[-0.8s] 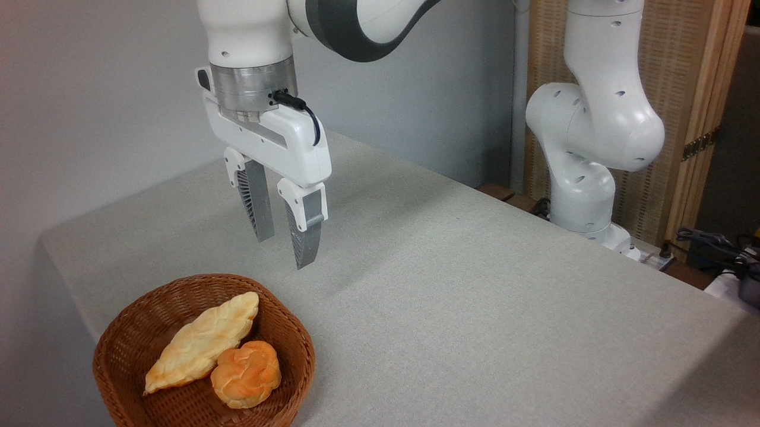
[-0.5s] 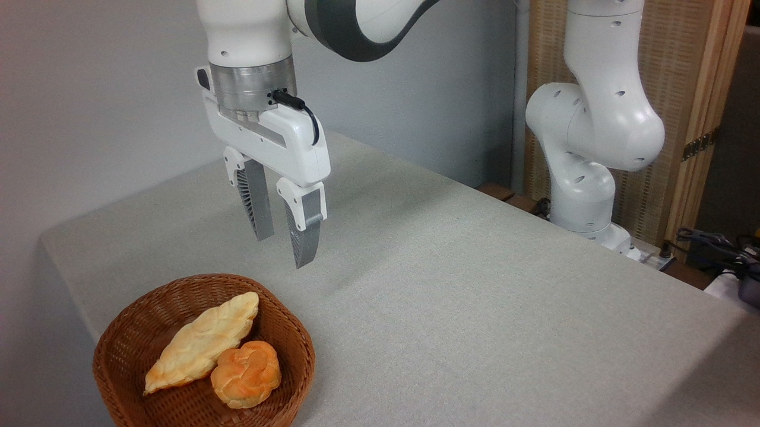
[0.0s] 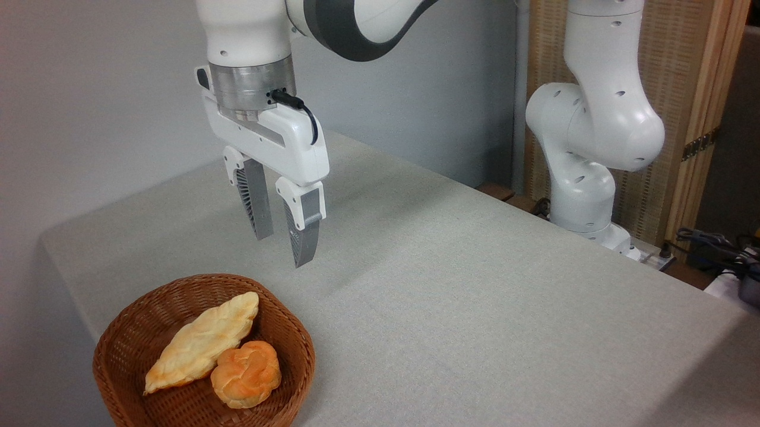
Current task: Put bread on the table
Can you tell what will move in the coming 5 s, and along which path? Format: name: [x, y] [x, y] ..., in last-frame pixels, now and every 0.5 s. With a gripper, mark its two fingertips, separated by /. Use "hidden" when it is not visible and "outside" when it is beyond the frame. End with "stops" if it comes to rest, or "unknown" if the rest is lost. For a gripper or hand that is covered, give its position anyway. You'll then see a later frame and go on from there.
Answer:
round orange bread roll: [246, 374] [246, 374] [246, 374] [246, 374] [246, 374] [246, 374] [244, 373] [241, 372] [246, 329] [276, 301] [317, 301]
robot gripper: [265, 237]/[304, 263] [265, 237]/[304, 263] [265, 237]/[304, 263] [264, 238]/[300, 266] [229, 287]/[267, 319] [226, 351]/[262, 384] [230, 360]/[267, 394] [233, 364]/[261, 392] [240, 322]/[264, 345] [264, 288]/[292, 312] [297, 279]/[330, 304]

